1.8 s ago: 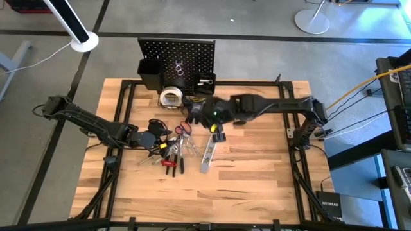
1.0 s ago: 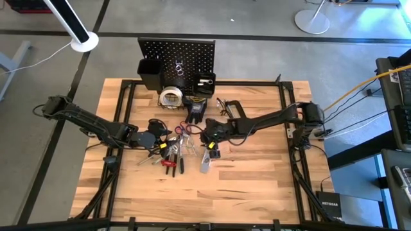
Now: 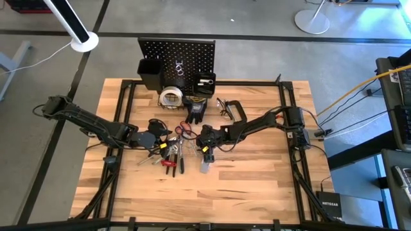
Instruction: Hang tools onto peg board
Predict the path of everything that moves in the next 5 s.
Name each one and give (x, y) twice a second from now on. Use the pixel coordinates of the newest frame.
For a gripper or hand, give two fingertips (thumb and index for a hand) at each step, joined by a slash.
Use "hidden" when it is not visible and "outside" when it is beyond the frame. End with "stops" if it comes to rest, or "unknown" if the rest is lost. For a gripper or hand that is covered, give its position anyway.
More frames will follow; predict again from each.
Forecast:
small metal peg hook: (198, 151) (198, 150) (196, 143) (201, 122) (201, 99) (201, 85) (201, 85) stops
robot's right gripper: (198, 149)/(198, 144) (197, 146)/(197, 146) (195, 143)/(195, 143) (197, 121)/(198, 120) (199, 90)/(199, 90) (202, 79)/(202, 78) (199, 80)/(199, 79) (200, 80)/(204, 75) (202, 84)/(205, 79) (197, 124)/(197, 117) (194, 140)/(194, 135)

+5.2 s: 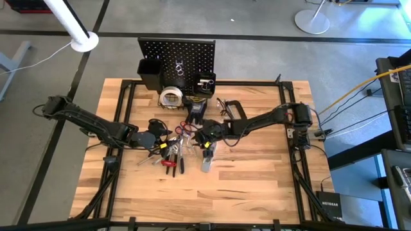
hand on the left: outside outside outside outside outside outside (78, 67)/(80, 73) (125, 33)/(127, 39) (153, 52)/(152, 57) (215, 46)/(213, 52) (288, 50)/(283, 57)
robot's left gripper: (173, 133)/(177, 141) (173, 133)/(177, 141) (173, 133)/(177, 141) (173, 133)/(177, 141) (173, 133)/(177, 141) (173, 133)/(177, 141) (173, 133)/(177, 141) (173, 133)/(177, 141) (173, 133)/(177, 141) (179, 133)/(183, 142) (188, 138)/(193, 147)
robot's right gripper: (192, 145)/(192, 140) (186, 151)/(186, 146) (190, 151)/(190, 146) (190, 151)/(190, 146) (190, 148)/(190, 148) (189, 144)/(189, 144) (189, 138)/(189, 138) (194, 153)/(194, 150) (196, 156)/(195, 151) (218, 150)/(218, 146) (230, 143)/(231, 139)

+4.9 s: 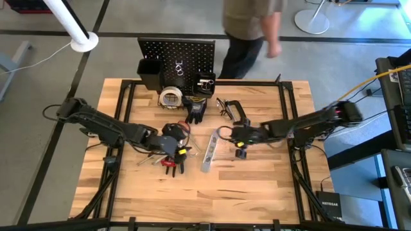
hand on the left: (279, 50)/(275, 57) (320, 49)/(315, 56) (362, 49)/(354, 55) outside outside outside outside outside outside outside outside
hand on the right: outside outside outside outside outside outside outside (265, 35)/(266, 47) (239, 37)/(243, 45) (197, 45)/(200, 50) (155, 53)/(159, 58)
robot's left gripper: (187, 138)/(191, 147) (188, 144)/(195, 152) (187, 144)/(194, 151) (188, 146)/(194, 152) (190, 146)/(193, 150) (191, 148)/(192, 149) (193, 149)/(193, 149) (193, 151)/(193, 151) (195, 150)/(195, 150) (200, 119)/(200, 119) (200, 78)/(200, 79)

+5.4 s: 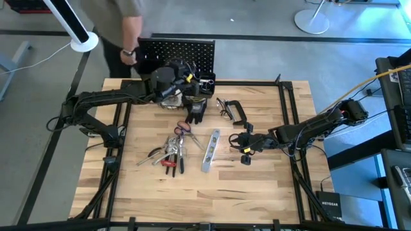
hand on the right: (122, 59)/(127, 64) (85, 65)/(92, 69) (49, 107)/(57, 109) outside outside outside outside outside outside outside outside
robot's left gripper: (194, 69)/(194, 69) (199, 76)/(199, 76) (198, 75)/(199, 76) (194, 89)/(197, 94) (184, 127)/(186, 132) (181, 143)/(182, 148) (174, 148)/(175, 153) (174, 149)/(174, 153) (174, 151)/(174, 152) (175, 151)/(175, 151) (183, 144)/(183, 145)

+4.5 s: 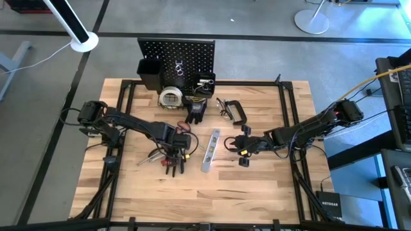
robot's left gripper: (175, 151)/(175, 151) (183, 144)/(183, 145) (198, 112)/(198, 112) (200, 80)/(200, 80) (203, 81)/(203, 81) (203, 81)/(204, 82) (199, 82)/(202, 87) (186, 117)/(188, 123) (179, 137)/(181, 143) (170, 154)/(170, 161) (161, 157)/(162, 163)

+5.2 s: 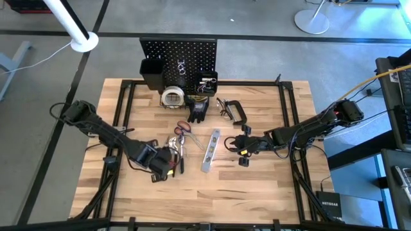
red-handled tool: (168, 163) (168, 163) (169, 163) (171, 163) (175, 164) (179, 165) (186, 162) (190, 160) (193, 158) stops
robot's left gripper: (162, 159)/(163, 165) (166, 159)/(166, 165) (167, 161)/(167, 166) (167, 162)/(167, 165) (171, 163)/(171, 167) (175, 164)/(175, 168) (188, 160)/(188, 164) (192, 158)/(192, 162) (192, 156)/(192, 160) (192, 155)/(192, 159) (189, 150)/(190, 158)
robot's right gripper: (230, 148)/(230, 144) (229, 149)/(230, 144) (229, 148)/(229, 144) (228, 148)/(229, 144) (228, 148)/(228, 144) (219, 158)/(217, 153) (203, 163)/(200, 156) (200, 162)/(198, 157) (193, 162)/(192, 158) (193, 160)/(192, 158) (196, 153)/(195, 150)

